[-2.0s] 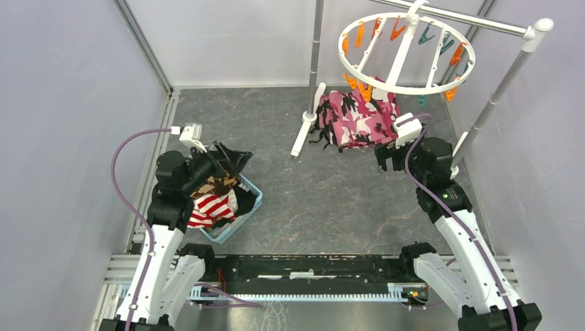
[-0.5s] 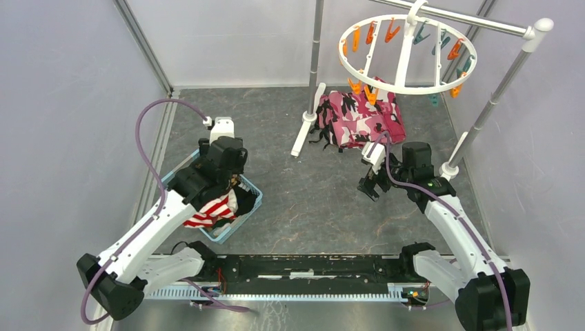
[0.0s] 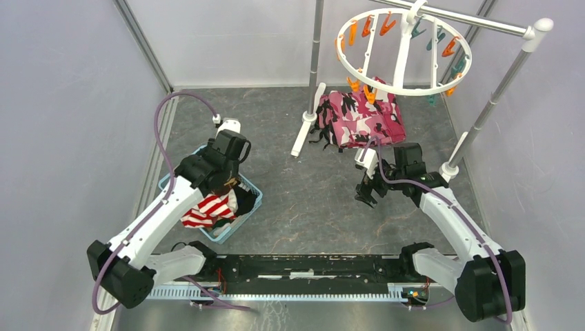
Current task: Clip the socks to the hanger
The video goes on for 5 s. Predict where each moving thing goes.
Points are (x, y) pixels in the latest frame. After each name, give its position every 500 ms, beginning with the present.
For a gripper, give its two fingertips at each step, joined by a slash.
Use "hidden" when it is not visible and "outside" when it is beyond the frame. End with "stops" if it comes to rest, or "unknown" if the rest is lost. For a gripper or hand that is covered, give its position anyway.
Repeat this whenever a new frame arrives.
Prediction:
brown argyle sock: (218, 186) hidden hidden hidden hidden (252, 158) (318, 156) (332, 167) (329, 174) (326, 179) (326, 179)
robot's left gripper: (218, 165)/(229, 166) (230, 175)/(241, 179) (228, 177)/(236, 181) (228, 181)/(228, 181) (231, 158)/(231, 158) (247, 132)/(247, 132) (318, 150)/(318, 150) (331, 157)/(331, 157) (330, 155)/(330, 155) (304, 159)/(317, 167) (289, 176)/(302, 189)
robot's right gripper: (355, 197)/(364, 174) (355, 198)/(363, 175) (355, 198)/(363, 175) (355, 197)/(363, 174) (354, 198)/(362, 174) (353, 199)/(355, 172) (347, 191)/(345, 162) (331, 188)/(330, 163) (330, 184)/(330, 184) (330, 188)/(330, 188) (330, 180)/(330, 180)

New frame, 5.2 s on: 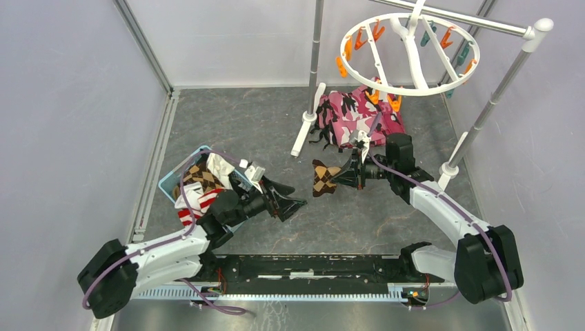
brown argyle sock: (326, 178) (328, 181) (329, 182) (331, 184) (327, 188) (317, 195) (318, 197) (320, 199) (324, 203) (330, 208) (331, 209)
robot's left gripper: (295, 188)/(306, 200) (306, 192)/(314, 205) (315, 191)/(323, 201) (317, 189)/(324, 196) (323, 196)/(323, 196) (316, 190)/(316, 190) (319, 185)/(319, 185) (317, 183)/(317, 181) (299, 180)/(302, 190) (312, 185)/(320, 211) (324, 187)/(329, 200)
robot's right gripper: (331, 179)/(331, 179) (331, 181)/(331, 181) (332, 182)/(332, 182) (332, 184)/(332, 184) (333, 186)/(333, 179) (345, 196)/(340, 171) (331, 201)/(326, 179) (328, 186)/(328, 186) (334, 187)/(334, 187) (336, 194)/(336, 194) (336, 195)/(336, 195)

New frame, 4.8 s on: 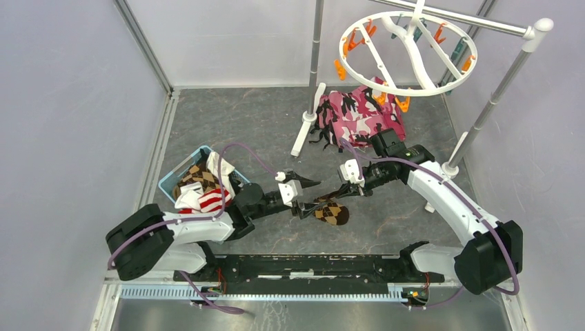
brown argyle sock: (331, 209) (331, 209) (331, 209) (328, 211) (331, 209) (331, 209) (332, 210) (329, 207) (326, 203) (327, 203) (344, 210)
robot's left gripper: (321, 183)/(327, 201) (327, 188)/(330, 197) (329, 195)/(329, 195) (321, 197)/(321, 197) (326, 194)/(326, 194) (326, 194)/(329, 201) (328, 192)/(329, 199) (327, 195)/(327, 195) (325, 190)/(325, 190) (328, 191)/(328, 191) (336, 190)/(336, 190)
robot's right gripper: (336, 195)/(336, 195) (336, 195)/(336, 195) (336, 196)/(336, 196) (339, 201)/(334, 187) (334, 198)/(334, 196) (334, 193)/(334, 193) (335, 192)/(335, 192) (343, 191)/(339, 177) (372, 163)/(381, 139) (392, 129)/(414, 112) (373, 155)/(394, 135)

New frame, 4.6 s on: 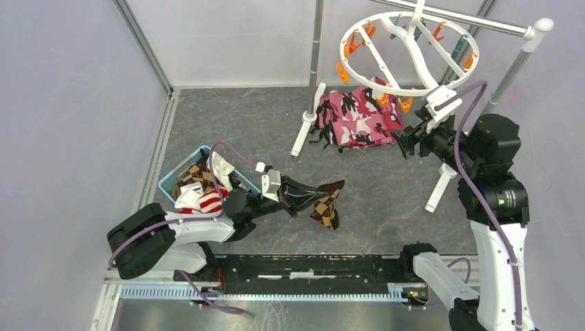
brown argyle sock: (327, 204) (346, 210) (365, 216) (376, 212) (381, 211) (380, 211) (366, 206) (346, 201) (335, 205) stops
robot's left gripper: (328, 192)/(328, 192) (342, 189)/(342, 189) (383, 206)/(383, 206) (393, 201)/(393, 201) (393, 199)/(393, 199) (392, 202)/(392, 202) (374, 206)/(374, 206) (353, 188)/(353, 188) (341, 188)/(341, 188) (338, 187)/(338, 187) (337, 187)/(337, 187)
robot's right gripper: (393, 129)/(417, 111) (366, 163)/(384, 143) (350, 173)/(363, 155) (350, 164)/(367, 148) (347, 157)/(364, 144) (352, 160)/(370, 146) (364, 155)/(388, 139) (398, 134)/(428, 124) (395, 121)/(422, 114) (393, 110)/(417, 104) (393, 103)/(415, 98)

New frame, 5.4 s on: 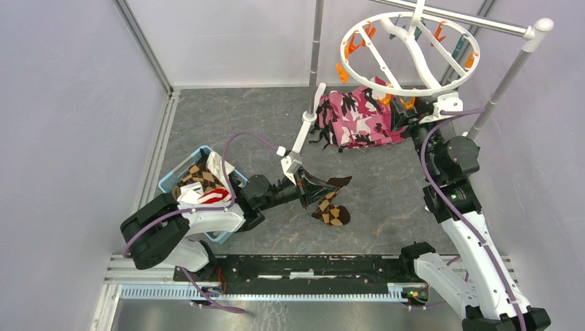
brown argyle sock: (333, 203) (334, 202) (345, 189) (367, 166) (373, 158) (374, 160) (375, 160) (377, 156) (377, 154) (377, 149) (376, 154)
robot's left gripper: (336, 187)/(336, 187) (336, 186)/(336, 186) (355, 168)/(355, 168) (374, 156)/(374, 156) (378, 143)/(378, 143) (380, 137)/(380, 137) (382, 133)/(382, 133) (382, 129)/(382, 129) (382, 128)/(382, 128) stops
robot's right gripper: (393, 99)/(413, 94) (401, 95)/(403, 95) (400, 97)/(402, 96) (395, 98)/(397, 97) (392, 100)/(395, 99) (389, 101)/(392, 100) (388, 102)/(390, 101) (387, 103)/(389, 102) (387, 103)/(389, 102) (387, 103)/(389, 102) (382, 105)/(390, 101)

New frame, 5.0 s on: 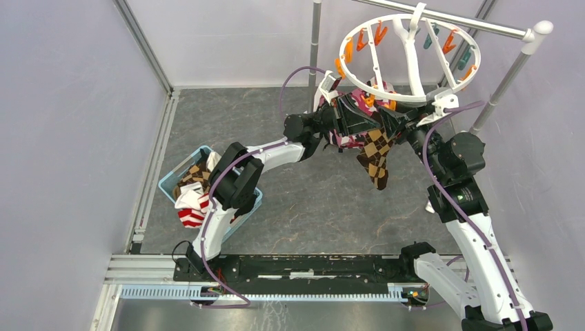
brown argyle sock: (376, 155) (375, 147) (389, 130) (390, 131) (391, 133) (395, 133) (400, 133) (401, 133) (404, 133) stops
robot's left gripper: (381, 123)/(381, 123) (378, 126)/(375, 128) (352, 148)/(351, 152) (300, 156)/(314, 170) (254, 166)/(277, 171) (216, 167)/(230, 164) (202, 177)/(215, 172) (207, 176)/(210, 175) (201, 178)/(211, 174) (203, 180)/(211, 176) (204, 175)/(204, 175)
robot's right gripper: (381, 106)/(391, 102) (380, 117)/(406, 105) (385, 147)/(414, 136) (355, 186)/(372, 169) (348, 190)/(362, 173) stops

